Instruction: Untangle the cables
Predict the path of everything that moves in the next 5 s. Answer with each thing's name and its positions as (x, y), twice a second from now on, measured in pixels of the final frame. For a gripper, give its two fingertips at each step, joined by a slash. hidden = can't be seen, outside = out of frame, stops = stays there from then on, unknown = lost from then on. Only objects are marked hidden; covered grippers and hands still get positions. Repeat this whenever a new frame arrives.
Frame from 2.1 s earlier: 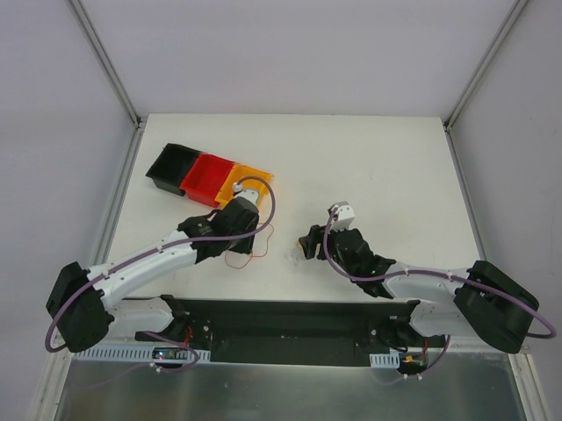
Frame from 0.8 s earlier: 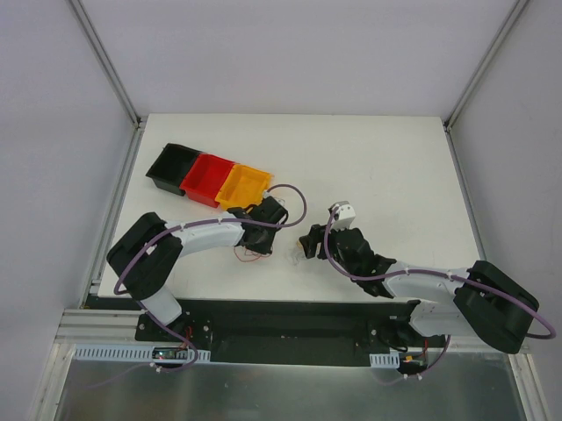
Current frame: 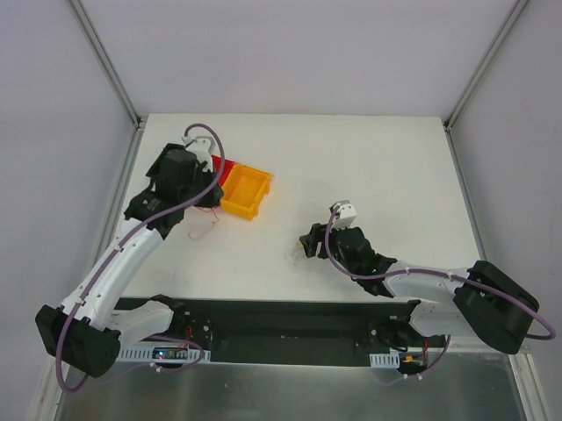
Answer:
red cable: (203, 223) (195, 170) (196, 173) (196, 175) stops
robot's left gripper: (222, 192)/(223, 192) (201, 143)/(202, 143) (207, 152)/(207, 152) (211, 171)/(215, 171) (203, 165)/(219, 164) (283, 189)/(293, 195) (307, 242)/(316, 259) (301, 250)/(308, 260) (298, 245)/(308, 259) (300, 251)/(307, 261) (303, 254)/(306, 260)
robot's right gripper: (301, 237)/(320, 233) (302, 236)/(321, 232) (302, 236)/(321, 232) (300, 237)/(319, 233) (298, 236)/(317, 232) (310, 235)/(328, 236) (339, 235)/(355, 240) (334, 240)/(350, 244) stops

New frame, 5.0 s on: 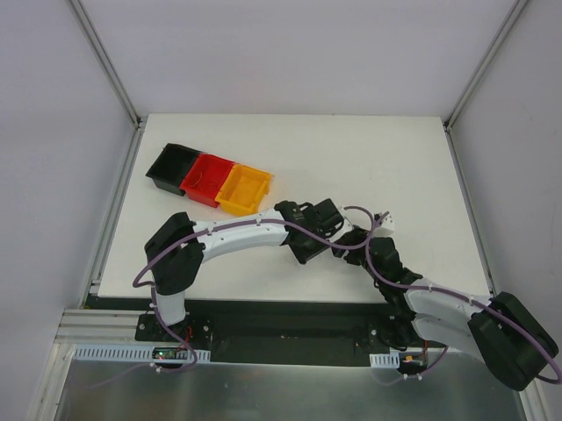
white cable: hidden hidden hidden (281, 200) (252, 186) (259, 206) (271, 201) (247, 154) (235, 170) (208, 185) (180, 169)
white cable: (303, 254) (303, 254) (300, 242) (298, 229) (277, 209) (266, 236) (272, 243) (283, 239) (288, 238) stops
yellow cable: hidden hidden hidden (302, 218) (293, 209) (279, 233) (275, 238) (283, 228) (286, 225) stops
robot's left gripper: (303, 255)/(306, 260) (307, 254)/(307, 255) (302, 242)/(302, 243) (277, 182)/(278, 183) (204, 135)/(205, 136) (256, 170)/(257, 171) (266, 176)/(267, 176) (237, 110)/(237, 111) (222, 137)/(223, 138) (206, 170)/(207, 170) (161, 125)/(162, 125)
robot's right gripper: (330, 239)/(345, 243) (314, 239)/(332, 241) (294, 239)/(304, 238) (309, 230)/(309, 230) (340, 206)/(342, 207) (304, 215)/(323, 212) (263, 214)/(280, 197) (309, 207)/(310, 207) (320, 203)/(327, 204) (322, 199)/(329, 200) (324, 200)/(331, 201)

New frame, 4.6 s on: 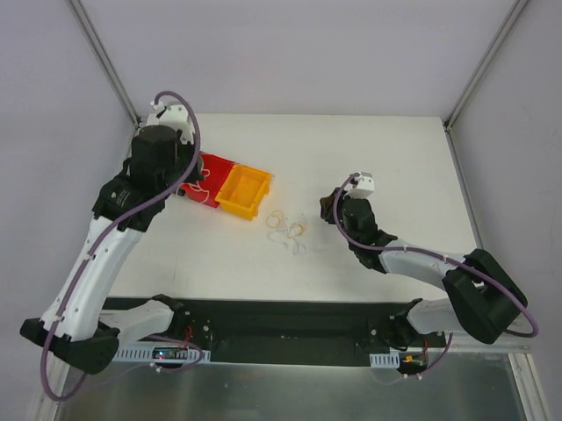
white cable: (198, 185) (173, 163) (169, 162) (174, 166) hidden hidden (175, 164) stops
white cable: (288, 238) (288, 238) (288, 238) (288, 238) (288, 238) (288, 238) (288, 238) (288, 238) (288, 235) (300, 237) (293, 239)
yellow cable: (286, 225) (286, 225) (286, 225) (286, 225) (286, 225) (286, 225) (286, 225) (286, 226) (290, 229) (293, 244) (290, 251)
robot's left gripper: (199, 158)/(200, 158) (157, 115)/(158, 115) (163, 144)/(163, 144) (161, 160)/(173, 154) (164, 161)/(180, 152) (255, 186)/(266, 186) (277, 200)/(286, 201) (286, 212)/(295, 213) (303, 216)/(310, 221) (317, 230)/(316, 242) (319, 241)/(319, 242)
robot's right gripper: (323, 199)/(330, 200) (323, 198)/(331, 200) (320, 197)/(327, 199) (317, 198)/(324, 199) (311, 199)/(319, 200) (297, 215)/(313, 215) (298, 231)/(312, 232) (298, 248)/(310, 248) (304, 241)/(304, 241) (311, 234)/(311, 234) (315, 219)/(317, 218)

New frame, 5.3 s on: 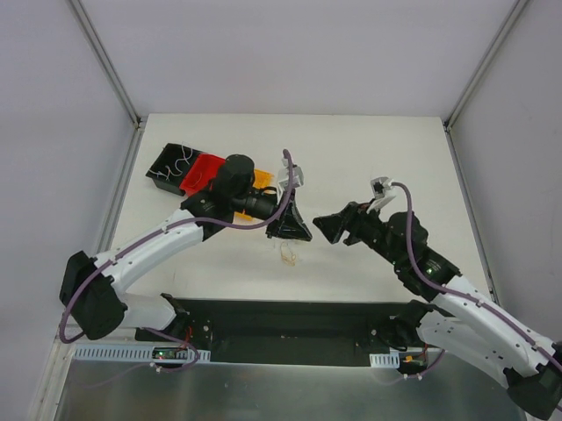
white cable: (288, 240) (292, 229) (291, 229) (272, 226) (221, 211) (209, 222) (196, 231) (205, 233) (200, 233) (239, 244) (270, 250)
yellow cable: (288, 253) (288, 255) (289, 253) (306, 235) (349, 208) (356, 219) (363, 226) (366, 230) (369, 231) (360, 229) (354, 225)
robot's left gripper: (313, 236)/(313, 237) (305, 230)/(305, 231) (306, 230)/(305, 231) (277, 213)/(278, 214) (139, 185)/(140, 185) (171, 180)/(172, 180) (129, 195)/(130, 195) (64, 204)/(65, 204) (51, 200)/(53, 200) (157, 203)/(158, 203) (291, 235)/(293, 236)
robot's right gripper: (315, 219)/(332, 216) (302, 234)/(320, 236) (298, 243)/(304, 244) (331, 213)/(331, 213) (381, 196)/(381, 196) (416, 211)/(416, 211) (423, 220)/(423, 220) (432, 224)/(432, 224) (434, 227)/(434, 227) (430, 219)/(430, 219) (399, 201)/(399, 201)

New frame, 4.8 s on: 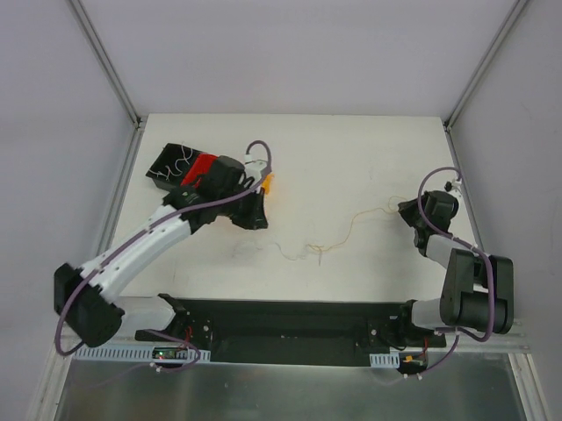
white cable: (270, 249) (270, 252) (270, 253) (270, 253) (236, 225) (194, 191) (162, 161) (162, 158) (159, 166) (161, 161) (167, 156)
yellow cable: (354, 226) (354, 223) (354, 223) (354, 223) (376, 218) (395, 213) (390, 213) (386, 210) stops
robot's left gripper: (268, 225)/(268, 225) (310, 253)/(312, 254) (306, 245)/(314, 251) (308, 252)/(309, 253) (224, 211)/(225, 211) (187, 192)/(188, 192) (144, 128)/(145, 128) (145, 108)/(146, 107) (156, 128)/(157, 128) (153, 115)/(154, 115) (157, 116)/(158, 116)
robot's right gripper: (401, 204)/(401, 204) (396, 201)/(396, 201) (394, 200)/(394, 200) (394, 200)/(394, 200) (416, 208)/(416, 208) (410, 214)/(410, 214) (404, 207)/(404, 207) (399, 204)/(399, 204) stops

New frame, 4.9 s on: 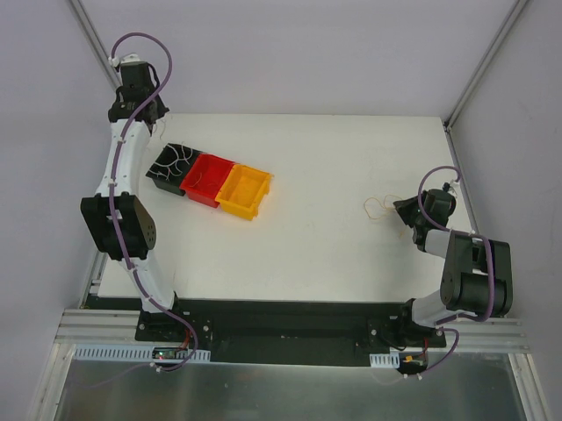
white cable: (166, 154) (169, 162) (173, 170) (172, 170) (171, 168) (171, 168) (171, 168) (171, 168) (171, 168) (171, 168) hidden
yellow cable: (384, 209) (383, 208) (383, 208) (382, 208) (368, 204) (325, 211) (274, 240) (256, 251) (241, 227) (226, 172) (231, 156)
robot's left gripper: (155, 111)/(156, 110) (171, 157)/(172, 157) (180, 167)/(181, 167) (174, 164)/(182, 160) (164, 170)/(180, 161) (198, 214)/(212, 211) (232, 245)/(246, 246) (248, 243)/(249, 243) (244, 206)/(245, 206) (223, 132)/(224, 132) (238, 144)/(239, 144)
robot's right gripper: (396, 203)/(396, 203) (396, 203)/(396, 203) (395, 203)/(395, 203) (395, 203)/(395, 203) (388, 198)/(388, 198) (317, 200)/(317, 200) (273, 216)/(273, 216) (254, 223)/(254, 223) (291, 203)/(306, 200) (323, 195)/(339, 196) (321, 198)/(336, 200)

